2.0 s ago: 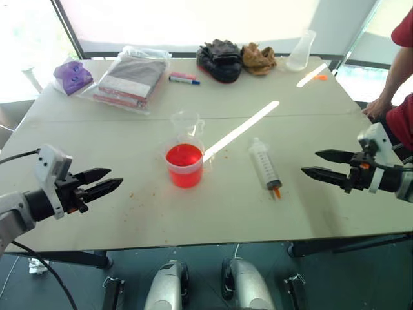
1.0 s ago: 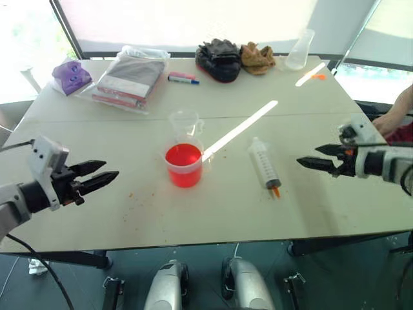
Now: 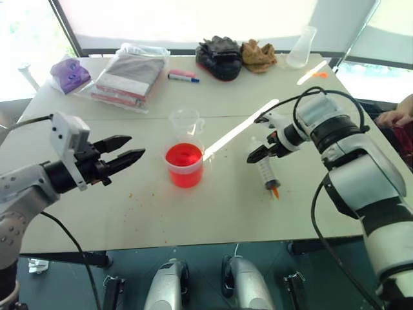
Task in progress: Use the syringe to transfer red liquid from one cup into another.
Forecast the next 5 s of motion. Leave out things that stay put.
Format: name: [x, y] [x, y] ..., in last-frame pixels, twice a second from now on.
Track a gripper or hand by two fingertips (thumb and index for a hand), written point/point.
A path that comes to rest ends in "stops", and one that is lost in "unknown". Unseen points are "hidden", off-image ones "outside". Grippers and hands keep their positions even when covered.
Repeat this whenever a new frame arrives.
clear plastic syringe with orange tip: [266, 167] [255, 125] [241, 74] [208, 74] [189, 104] [185, 112] [183, 114] [184, 122] [186, 124] [188, 118] [186, 115]
left gripper: [145, 149]/[132, 138] [134, 140]/[121, 130] [122, 129]/[109, 120] [129, 102]/[118, 89] [170, 80]/[161, 61] [168, 77]/[160, 57] [174, 73]/[167, 54] [184, 88]/[177, 68] [189, 91]/[182, 72] [193, 78]/[185, 59] [178, 80]/[169, 62]
right gripper: [247, 162]/[250, 155] [238, 120]/[243, 114] [227, 67]/[234, 62] [194, 69]/[210, 58] [174, 100]/[193, 89] [171, 108]/[189, 97] [169, 111]/[188, 99] [170, 120]/[187, 108] [171, 122]/[188, 110] [174, 117]/[191, 105] [174, 116]/[190, 104]
hand on the left: [388, 125]/[376, 123] [392, 131]/[382, 129] [396, 137]/[388, 133] [396, 144]/[389, 143] [394, 146]/[387, 144] [394, 147]/[387, 145] [403, 132]/[395, 143] [394, 114]/[390, 129] [403, 113]/[400, 145] outside outside

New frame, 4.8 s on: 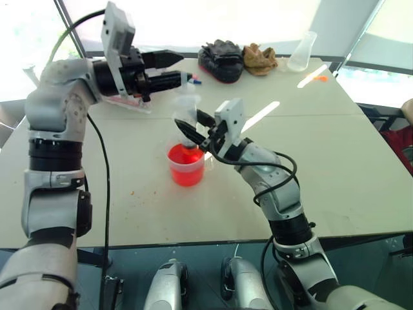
clear plastic syringe with orange tip: [187, 118] [186, 110] [189, 83] [192, 48] [184, 62] [180, 73] [177, 81] [179, 91] [183, 93] [187, 61] [223, 34]
left gripper: [192, 76]/[184, 57] [156, 86]/[147, 69] [134, 95]/[123, 81] [138, 100]/[125, 87] [151, 47]/[136, 35] [164, 24]/[150, 11] [175, 38]/[163, 23] [177, 57]/[167, 39] [178, 68]/[169, 51] [151, 64]/[140, 49] [132, 81]/[120, 68]
right gripper: [174, 119]/[190, 107] [173, 113]/[190, 101] [176, 87]/[194, 76] [178, 49]/[197, 41] [172, 63]/[188, 55] [169, 75]/[184, 66] [165, 83]/[180, 74] [168, 92]/[183, 81] [172, 89]/[186, 79] [175, 58]/[192, 48] [210, 30]/[225, 24]
hand on the left: outside outside outside [409, 140]/[401, 148] [408, 141]/[399, 146] [406, 139]/[396, 145] [405, 138]/[394, 144] [404, 137]/[394, 143] [404, 137]/[394, 143] [405, 138]/[395, 145] [408, 140]/[398, 147]
hand on the right: outside outside outside [410, 140]/[401, 147] [409, 141]/[398, 148] [406, 139]/[395, 147] [405, 139]/[393, 146] [405, 138]/[392, 145] [405, 138]/[392, 145] [406, 139]/[394, 147] [409, 141]/[398, 149]

